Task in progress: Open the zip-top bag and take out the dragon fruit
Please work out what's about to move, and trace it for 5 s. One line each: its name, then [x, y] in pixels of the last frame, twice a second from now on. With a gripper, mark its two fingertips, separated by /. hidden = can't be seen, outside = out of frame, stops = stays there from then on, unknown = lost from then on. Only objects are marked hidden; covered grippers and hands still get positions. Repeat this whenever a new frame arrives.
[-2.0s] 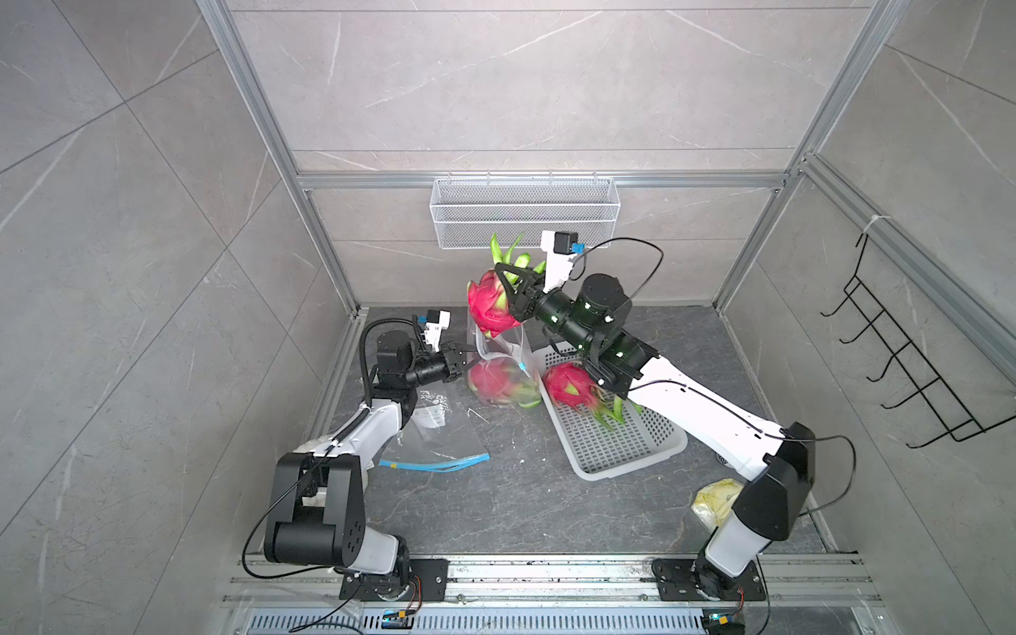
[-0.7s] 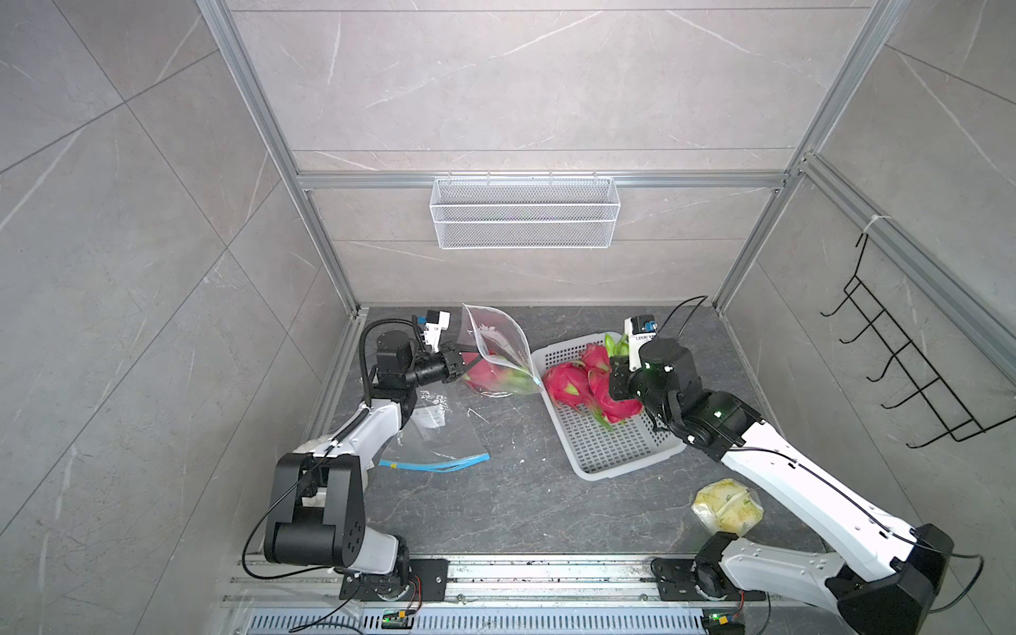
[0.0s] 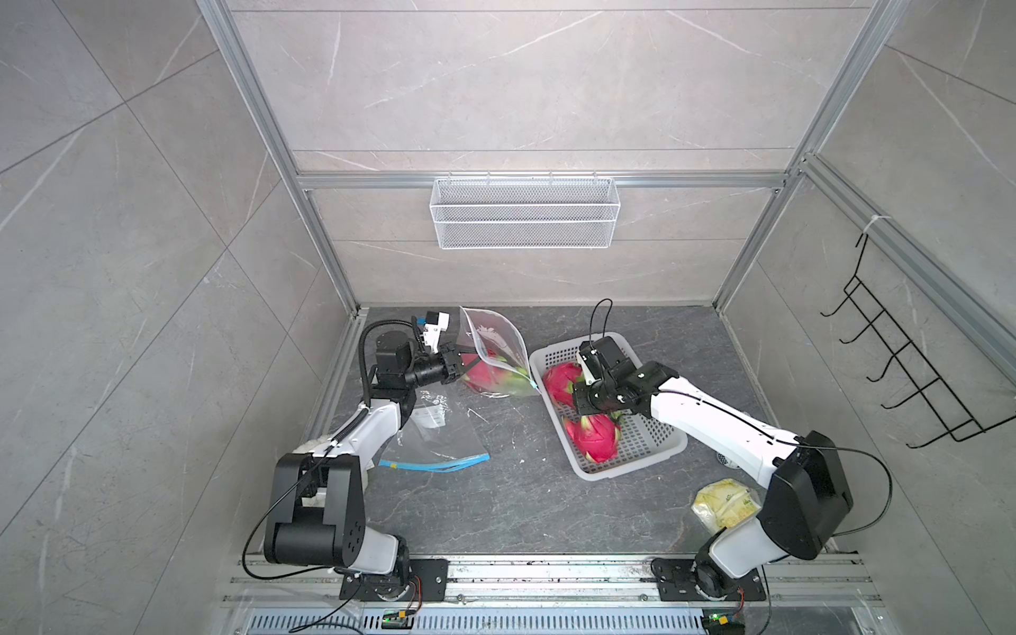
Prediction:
pink dragon fruit: [494, 375] [494, 376] [494, 378] [492, 383] [491, 384] [486, 386] [482, 388] [478, 391] [462, 398] stops
clear zip-top bag: [495, 354] [496, 355] [497, 358] [497, 364] [495, 370] [492, 379] [488, 382] [484, 385] [472, 392] stops
robot's left gripper: [487, 355]/[487, 355] [487, 355]/[487, 355] [488, 358]/[488, 358] [488, 360]/[488, 360] [485, 359]/[485, 359] [483, 362]/[483, 362] [472, 353]/[472, 353] [472, 346]/[472, 346] [473, 349]/[477, 346] [437, 371]/[454, 356] [439, 394]/[452, 371]
robot's right gripper: [575, 401]/[584, 400] [549, 338]/[567, 334] [492, 325]/[500, 323] [496, 343]/[499, 342] [479, 352]/[484, 350] [483, 376]/[490, 372] [476, 357]/[484, 352] [484, 363]/[491, 359] [468, 380]/[478, 374] [472, 399]/[481, 393] [463, 399]/[470, 395]

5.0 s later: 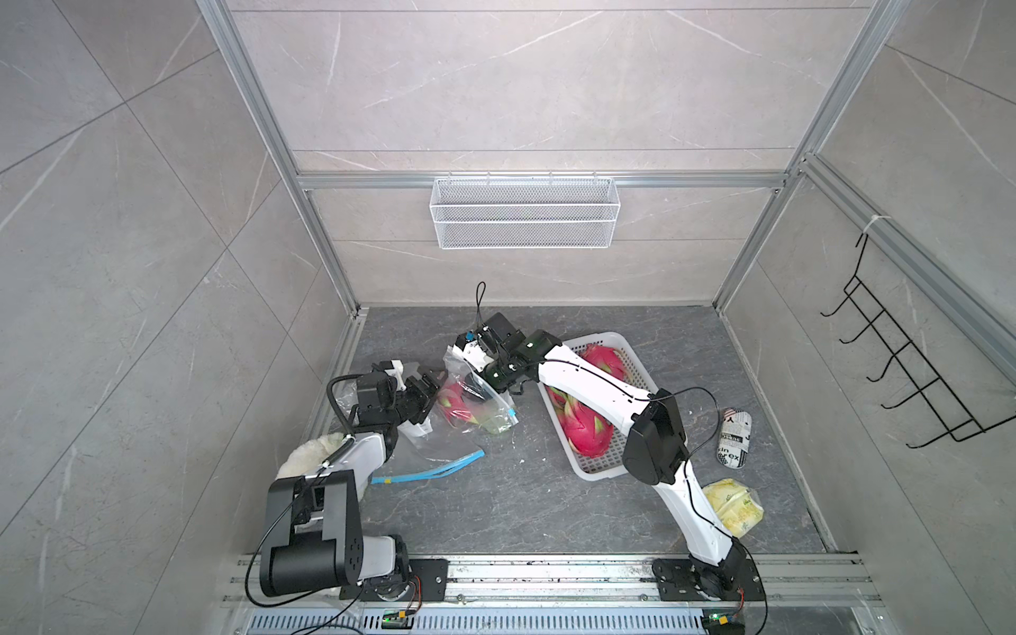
pink dragon fruit: [465, 405] [467, 400] [468, 398] [468, 398] [468, 398] [468, 398] [470, 389] [484, 350] [501, 336] [517, 322] [535, 322]
clear zip-top bag: [475, 395] [478, 395] [479, 399] [479, 403] [478, 403] [476, 404] [478, 397] [495, 362] [517, 348] [539, 333] [545, 334]
robot's left gripper: [439, 394]/[452, 371] [440, 386]/[452, 363] [444, 386]/[455, 364] [449, 384]/[458, 361] [451, 384]/[459, 361] [452, 384]/[460, 361] [451, 386]/[459, 362] [441, 336]/[455, 317] [480, 329]/[484, 326] [507, 346]/[510, 346] [496, 336]/[496, 336]
robot's right gripper: [463, 399]/[470, 395] [475, 395]/[482, 391] [475, 418]/[491, 409] [475, 418]/[487, 411] [475, 418]/[487, 412] [467, 419]/[484, 412] [472, 415]/[475, 414] [489, 360]/[493, 359] [516, 335]/[519, 336] [521, 337]/[523, 339] [534, 338]/[536, 340]

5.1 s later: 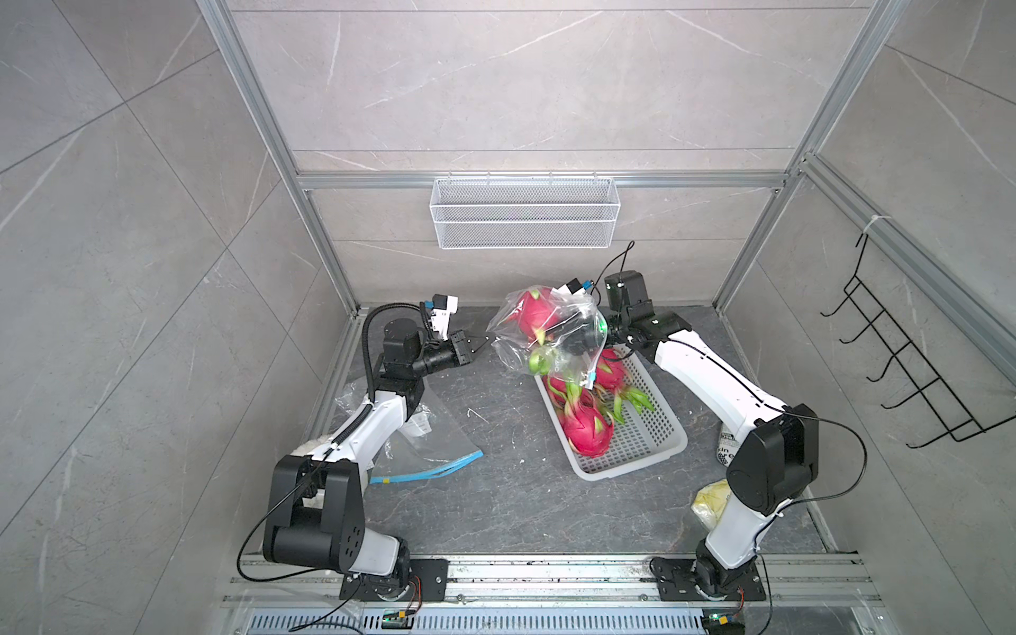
pink dragon fruit: [538, 322] [537, 333] [545, 331] [554, 329] [563, 330] [573, 332] [586, 356] [614, 365] [624, 383] [627, 402] [626, 402]
clear zip-top bag: [546, 335] [533, 344] [535, 340] [536, 336] [537, 331] [537, 327] [518, 317] [488, 326] [481, 342] [481, 357] [479, 356]
robot's left gripper: [494, 338]/[494, 338] [476, 335]/[476, 335] [470, 336]/[470, 336] [470, 339]/[470, 339] [470, 338]/[470, 338] [466, 334]/[466, 334] [448, 305]/[448, 305] [434, 300]/[434, 300] [435, 352]/[435, 352] [415, 369]/[439, 349] [402, 369]/[430, 351]
robot's right gripper: [538, 340]/[540, 342] [541, 353]/[543, 355] [554, 352]/[556, 354] [564, 341]/[566, 343] [570, 344]/[571, 347] [578, 346]/[580, 348] [591, 372]/[593, 373] [623, 384]/[628, 384] [641, 403]/[646, 403] [626, 422]/[631, 422] [616, 403]/[655, 399]

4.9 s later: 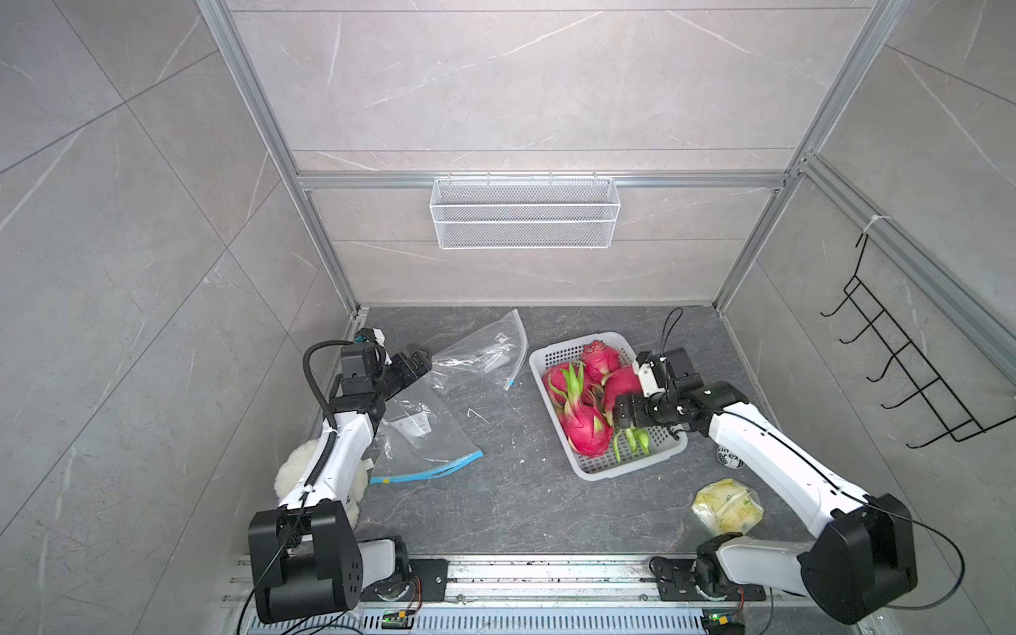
robot's left gripper: [405, 369]/[432, 350] [375, 390]/[413, 379] [381, 402]/[418, 395] [392, 401]/[429, 398] [391, 399]/[428, 396] [390, 399]/[427, 396] [390, 399]/[427, 396] [404, 397]/[407, 397] [388, 399]/[425, 396] stops
robot's right gripper: [615, 412]/[653, 408] [654, 391]/[697, 396] [668, 384]/[708, 392] [650, 378]/[688, 376] [645, 374]/[682, 372] [645, 374]/[682, 372] [645, 374]/[682, 372] [642, 374]/[680, 371] [642, 374]/[680, 371] [642, 374]/[680, 371] [655, 372]/[667, 372]

